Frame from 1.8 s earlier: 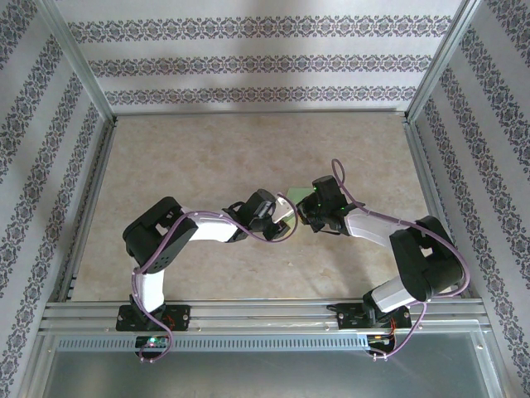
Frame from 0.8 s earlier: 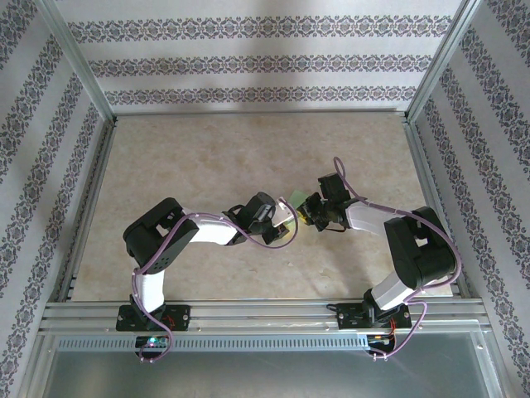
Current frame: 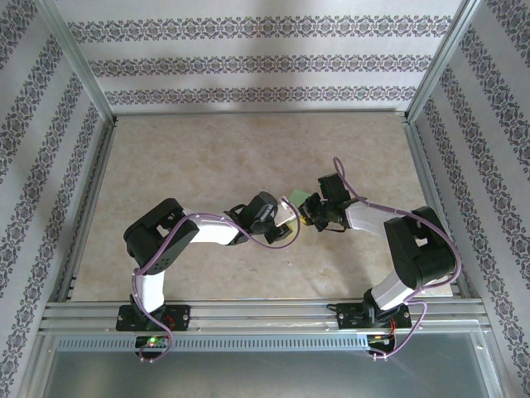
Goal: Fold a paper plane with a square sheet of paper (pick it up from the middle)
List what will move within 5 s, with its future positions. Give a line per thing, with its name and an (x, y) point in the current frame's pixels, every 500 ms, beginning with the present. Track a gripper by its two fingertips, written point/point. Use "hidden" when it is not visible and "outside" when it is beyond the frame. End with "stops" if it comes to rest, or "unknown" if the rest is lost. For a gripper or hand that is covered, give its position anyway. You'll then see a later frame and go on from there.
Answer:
folded light green paper: (296, 208) (296, 209) (294, 208) (289, 206) (286, 205) (282, 203) (279, 203) stops
robot's left gripper: (285, 219)/(290, 229) (286, 222)/(288, 225) (285, 226)/(285, 226) (280, 218)/(280, 218) (280, 213)/(280, 213) (277, 212)/(277, 212) (274, 214)/(274, 214) (274, 214)/(274, 213) (274, 213)/(275, 213) (272, 212)/(275, 210) (269, 215)/(273, 213)
robot's right gripper: (298, 214)/(299, 216) (296, 209)/(301, 219) (307, 195)/(316, 211) (306, 197)/(318, 208) (298, 200)/(311, 208) (289, 201)/(301, 206) (283, 199)/(295, 203) (280, 200)/(292, 203) stops

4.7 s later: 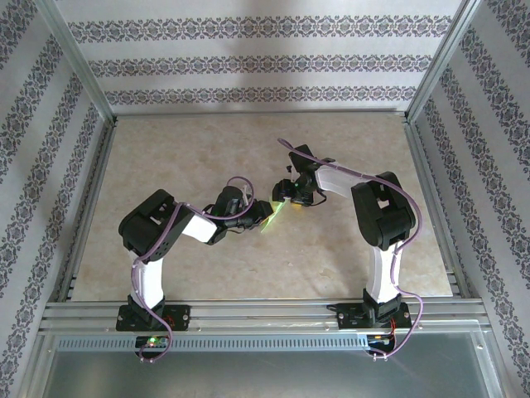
robot's right gripper: (278, 200)/(294, 204) (277, 200)/(294, 204) (277, 200)/(294, 204) (277, 200)/(294, 204) (277, 199)/(294, 204) (276, 199)/(293, 204) (276, 194)/(288, 198) (269, 194)/(280, 197) stops

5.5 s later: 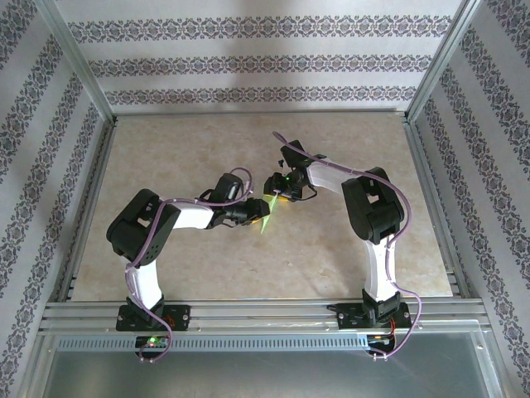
robot's left gripper: (264, 216)/(270, 213) (265, 218)/(268, 216) (265, 217)/(266, 216) (265, 217)/(266, 217) (265, 217)/(266, 216) (265, 216)/(266, 216) (265, 216)/(266, 216) (265, 216)/(266, 215) (265, 216)/(266, 214) (262, 219)/(264, 217) (257, 211)/(259, 209)
robot's right gripper: (268, 195)/(279, 198) (267, 195)/(279, 199) (267, 195)/(279, 199) (267, 192)/(280, 197) (270, 185)/(281, 188) (262, 199)/(268, 201) stops

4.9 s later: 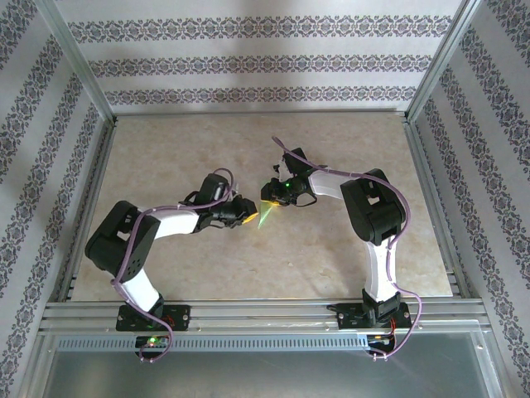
robot's left gripper: (255, 215)/(258, 212) (264, 216)/(266, 215) (265, 216)/(267, 215) (266, 219)/(267, 218) (264, 220)/(265, 219) (262, 221)/(264, 220) (259, 222)/(260, 221) (269, 217)/(270, 217) (266, 221)/(267, 221) stops

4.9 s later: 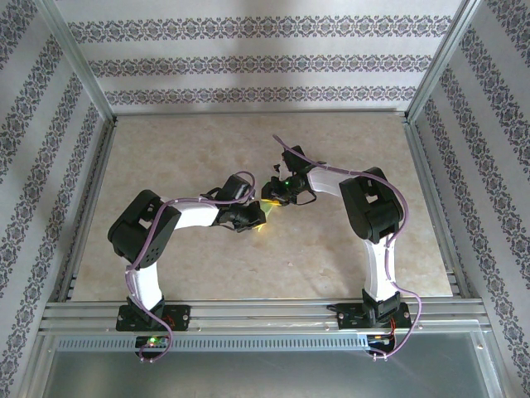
robot's right gripper: (264, 199)/(270, 202) (264, 199)/(270, 202) (264, 200)/(270, 202) (264, 200)/(270, 202) (264, 196)/(270, 199) (266, 196)/(269, 197) (266, 207)/(267, 207) (264, 210)/(264, 210) (264, 210)/(264, 210) (266, 216)/(266, 216) (265, 215)/(266, 216)

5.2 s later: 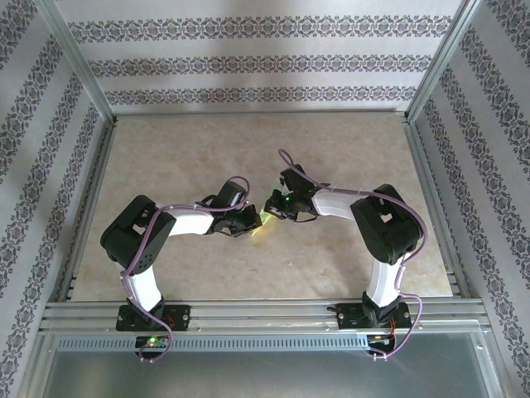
robot's left gripper: (260, 225)/(260, 225) (259, 225)/(259, 225) (259, 225)/(259, 225) (265, 218)/(265, 218) (263, 220)/(263, 220) (263, 220)/(263, 220) (263, 220)/(263, 220) (263, 220)/(263, 220) (262, 221)/(262, 221) (268, 214)/(268, 213) (265, 219)/(265, 219)
robot's right gripper: (267, 211)/(268, 212) (271, 208)/(271, 208) (272, 207)/(272, 207) (272, 207)/(272, 207) (274, 205)/(275, 206) (289, 191)/(290, 192) (299, 177)/(301, 179) (272, 194)/(273, 195) (271, 203)/(271, 204) stops

